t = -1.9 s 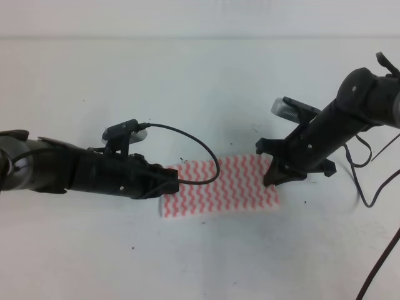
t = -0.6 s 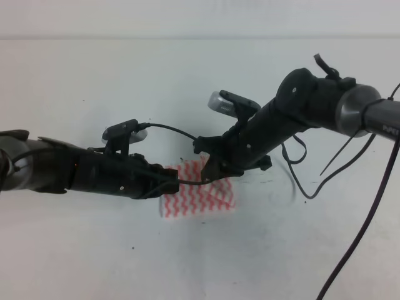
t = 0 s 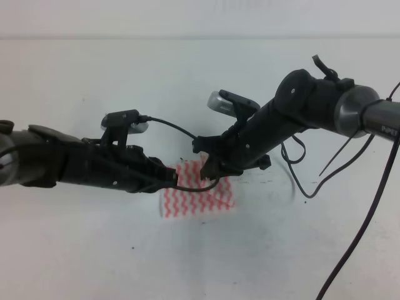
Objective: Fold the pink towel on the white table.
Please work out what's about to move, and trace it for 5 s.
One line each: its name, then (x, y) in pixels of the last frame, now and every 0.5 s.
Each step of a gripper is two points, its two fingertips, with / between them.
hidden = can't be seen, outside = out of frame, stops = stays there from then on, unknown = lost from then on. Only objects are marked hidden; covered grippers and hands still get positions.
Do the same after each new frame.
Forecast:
robot's left gripper: (174, 183)/(174, 183) (173, 196)/(173, 196) (173, 198)/(173, 198) (173, 197)/(173, 197) (175, 197)/(175, 197) (167, 183)/(167, 183) (169, 184)/(169, 184) (169, 192)/(169, 192) (169, 192)/(169, 192) (169, 192)/(169, 192) (166, 187)/(166, 187)
robot's right gripper: (205, 174)/(206, 174) (205, 174)/(205, 174) (196, 169)/(196, 169) (189, 166)/(189, 166) (190, 173)/(190, 173) (190, 174)/(190, 174) (188, 172)/(188, 173) (185, 172)/(185, 172) (177, 175)/(177, 175) (176, 181)/(176, 181) (177, 183)/(177, 183)

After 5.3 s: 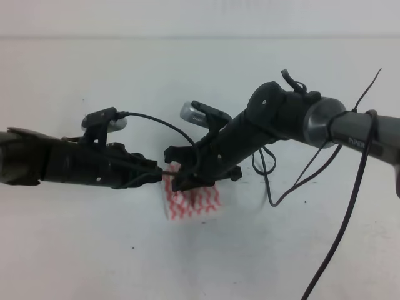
pink and white zigzag towel: (191, 191) (191, 194) (193, 194) (196, 193) (200, 195) (201, 197) (198, 195) stops
robot's left gripper: (160, 178)/(160, 178) (157, 174)/(157, 174) (161, 172)/(161, 172) (173, 165)/(173, 165) (188, 172)/(188, 172) (184, 188)/(184, 188) (169, 191)/(169, 191) (162, 178)/(162, 178) (185, 176)/(185, 176) (194, 205)/(194, 205) (191, 173)/(191, 173)
robot's right gripper: (175, 185)/(179, 186) (169, 187)/(188, 192) (197, 191)/(208, 192) (209, 191)/(212, 191) (209, 190)/(209, 190) (212, 191)/(212, 191) (216, 193)/(216, 193) (213, 180)/(213, 180) (219, 164)/(219, 164) (226, 162)/(226, 162) (231, 161)/(231, 161)

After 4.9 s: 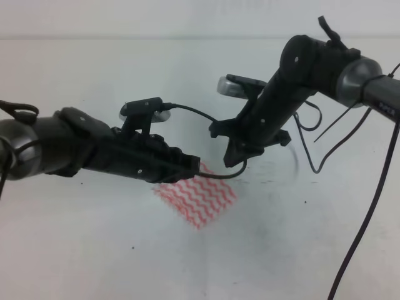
pink and white zigzag towel: (196, 193) (196, 193) (196, 193) (196, 193) (196, 193) (196, 193) (197, 192) (203, 199) (208, 205) stops
robot's left gripper: (192, 178)/(192, 178) (191, 169)/(192, 169) (196, 163)/(196, 163) (202, 163)/(202, 163) (204, 160)/(204, 160) (205, 161)/(206, 161) (199, 174)/(199, 174) (205, 182)/(205, 182) (224, 184)/(224, 184) (212, 160)/(212, 160) (141, 117)/(141, 117)
robot's right gripper: (229, 161)/(229, 161) (236, 158)/(236, 158) (234, 157)/(234, 157) (233, 156)/(233, 156) (234, 156)/(234, 156) (239, 155)/(239, 155) (237, 155)/(237, 155) (237, 157)/(237, 157) (237, 157)/(237, 157) (242, 153)/(242, 153) (260, 111)/(260, 111)

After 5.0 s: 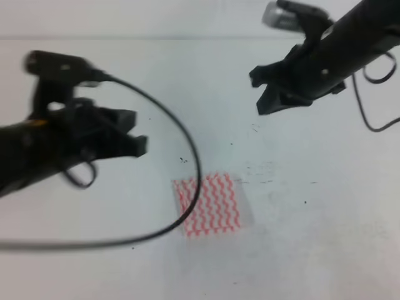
robot's left gripper: (141, 117)/(141, 117) (31, 154)/(31, 155) (34, 234)/(34, 234) (36, 256)/(36, 256) (35, 255)/(35, 255) (35, 256)/(36, 256) (35, 255)/(35, 255) (34, 255)/(34, 255) (34, 255)/(35, 255) (31, 254)/(31, 254) outside
robot's right gripper: (260, 111)/(260, 111) (311, 104)/(311, 104) outside outside outside outside outside outside outside stops

